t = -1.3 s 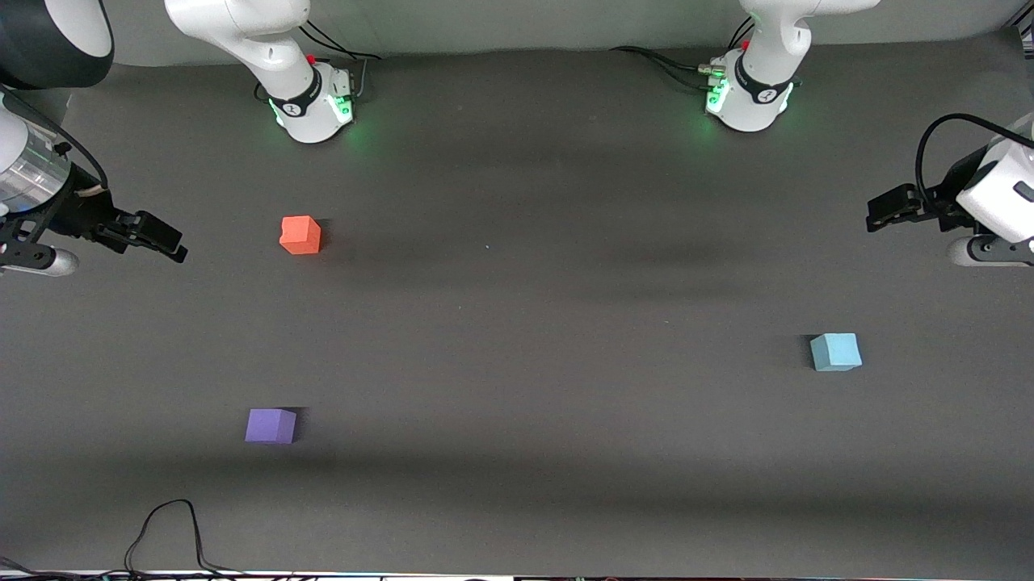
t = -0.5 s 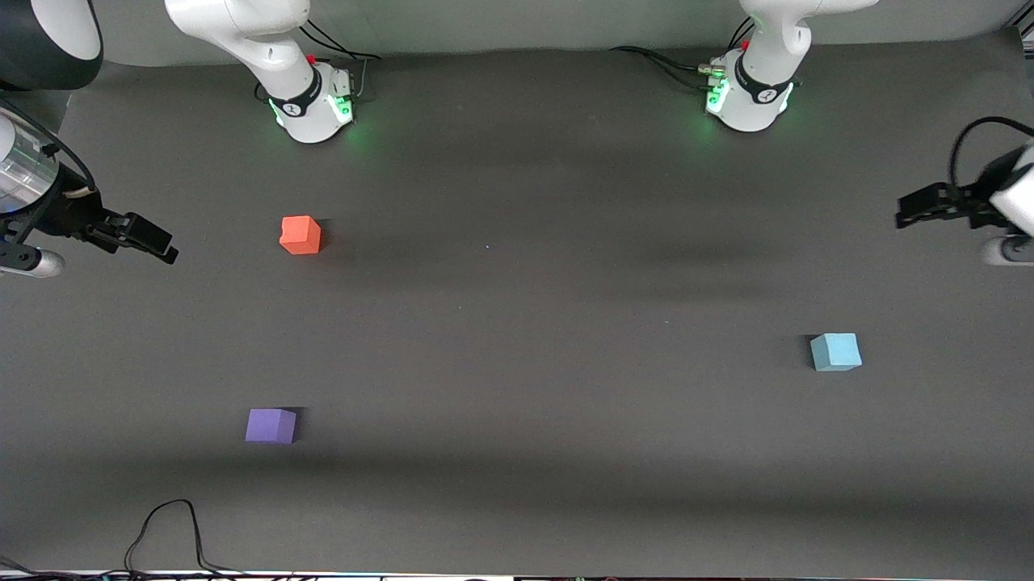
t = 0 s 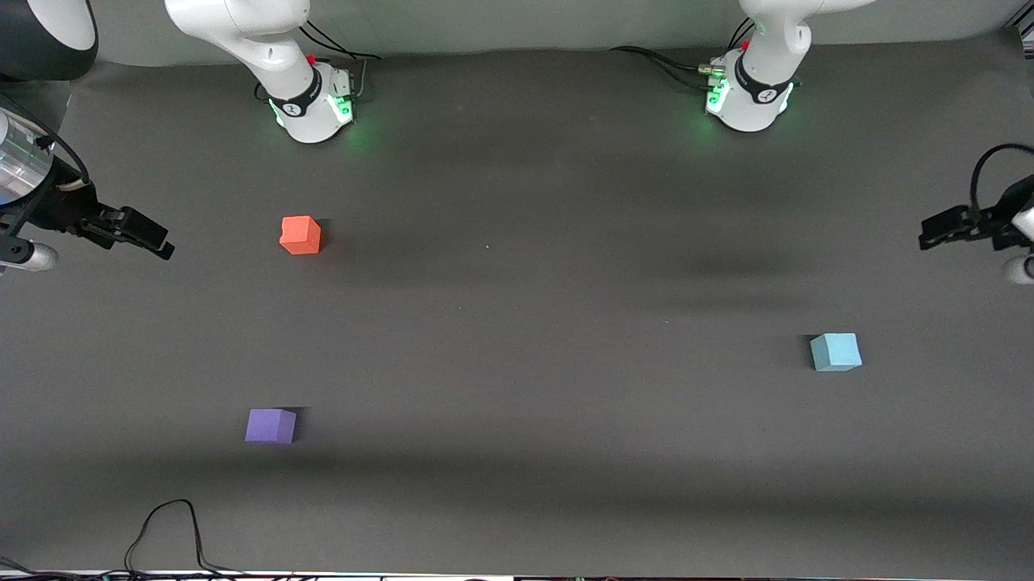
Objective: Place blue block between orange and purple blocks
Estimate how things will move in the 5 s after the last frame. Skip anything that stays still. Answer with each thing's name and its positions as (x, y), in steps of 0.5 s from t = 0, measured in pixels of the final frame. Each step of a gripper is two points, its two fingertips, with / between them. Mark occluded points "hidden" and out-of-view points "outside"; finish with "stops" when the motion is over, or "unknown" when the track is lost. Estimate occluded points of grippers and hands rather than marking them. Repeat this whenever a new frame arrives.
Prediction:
light blue block: (835, 352) (835, 352) (835, 352) (835, 352) (835, 352) hidden hidden hidden hidden hidden (502, 281)
robot's left gripper: (924, 244)/(992, 245) (869, 292)/(926, 294) (831, 334)/(879, 335) (815, 349)/(859, 350) (821, 357)/(859, 358) (827, 360)/(852, 360) (852, 337)/(881, 338) (678, 308)/(708, 304) (511, 287)/(537, 284) (492, 284)/(515, 282) (490, 302)/(532, 297)
robot's right gripper: (116, 244)/(170, 254) (120, 244)/(176, 250) (129, 241)/(185, 245) stops

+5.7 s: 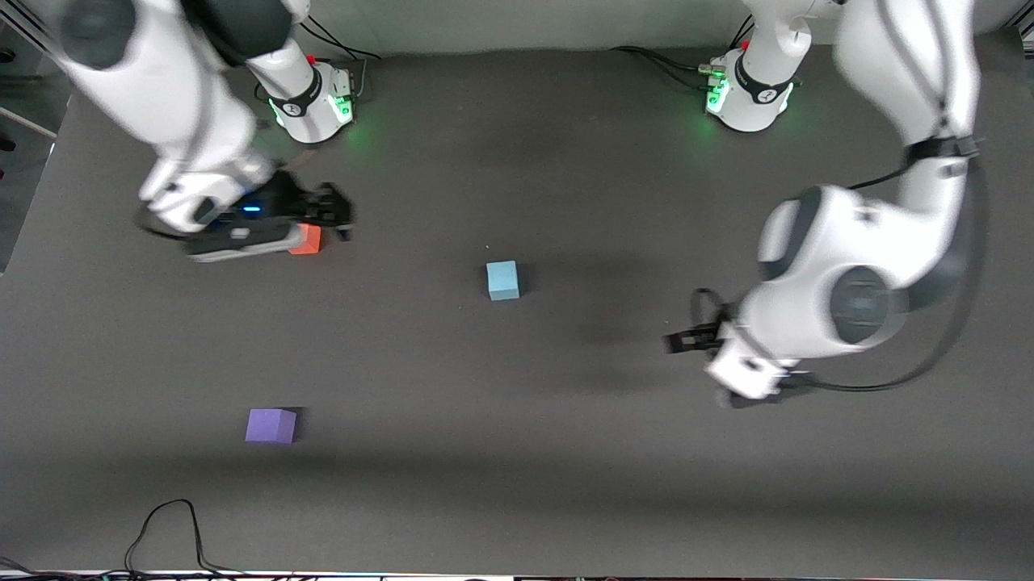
light blue block: (502, 281) (502, 281) (502, 281) (502, 281) (502, 281) (494, 291) (413, 306) (290, 320) (278, 320) (282, 323) (288, 324)
robot's left gripper: (677, 342)/(729, 331) (829, 287)/(889, 282) (857, 256)/(921, 253) (869, 250)/(936, 246) (873, 241)/(942, 241) (871, 234)/(941, 235) stops
robot's right gripper: (283, 247)/(342, 237) (421, 244)/(474, 236) (471, 263)/(516, 258) (481, 273)/(523, 270) (481, 281)/(519, 279) (484, 290)/(507, 290) (412, 305)/(439, 305) (271, 320)/(297, 321) (264, 319)/(286, 320) (267, 323)/(289, 323) (274, 327)/(299, 326)

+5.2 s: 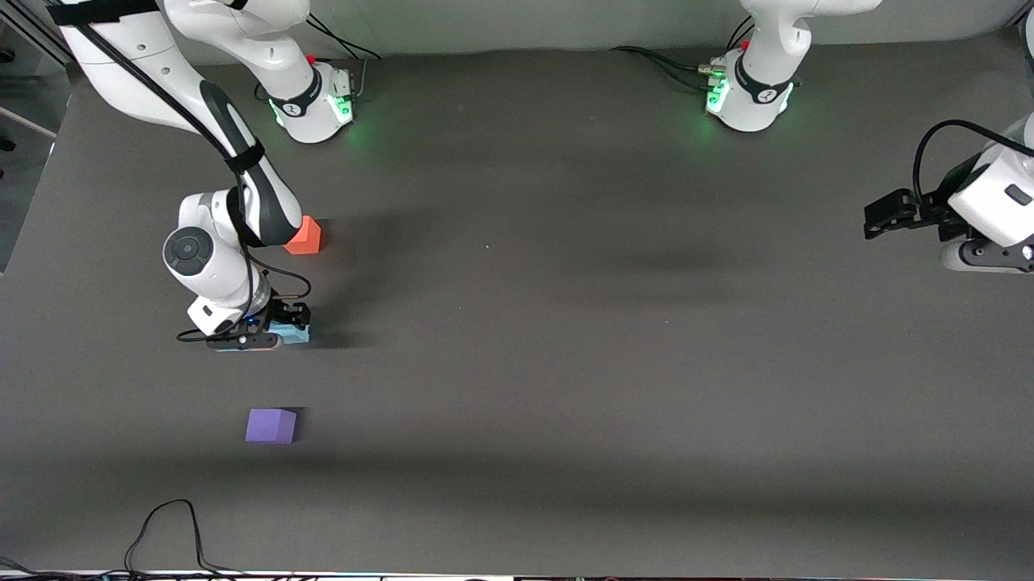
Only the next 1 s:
robot's right gripper: (270, 327)/(302, 326) (233, 324)/(279, 324) (158, 251)/(212, 253)

